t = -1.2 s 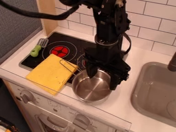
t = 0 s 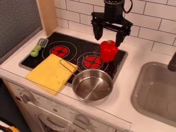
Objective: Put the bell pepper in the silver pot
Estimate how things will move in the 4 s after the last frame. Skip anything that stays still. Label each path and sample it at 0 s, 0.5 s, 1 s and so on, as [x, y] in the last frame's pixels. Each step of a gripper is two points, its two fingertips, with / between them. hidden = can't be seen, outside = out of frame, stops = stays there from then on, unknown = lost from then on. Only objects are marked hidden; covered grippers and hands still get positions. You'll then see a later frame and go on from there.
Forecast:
red bell pepper: [109, 51] [106, 47] [104, 43] [93, 60] [83, 81] [86, 86] [87, 89] stops
black robot gripper: [98, 40]/[117, 46] [99, 37]/[112, 40] [101, 35]/[107, 34] [89, 54]/[93, 51] [77, 76]/[82, 74] [78, 80]/[83, 83] [76, 80]/[85, 85] [69, 73]/[86, 83] [65, 69]/[86, 82]

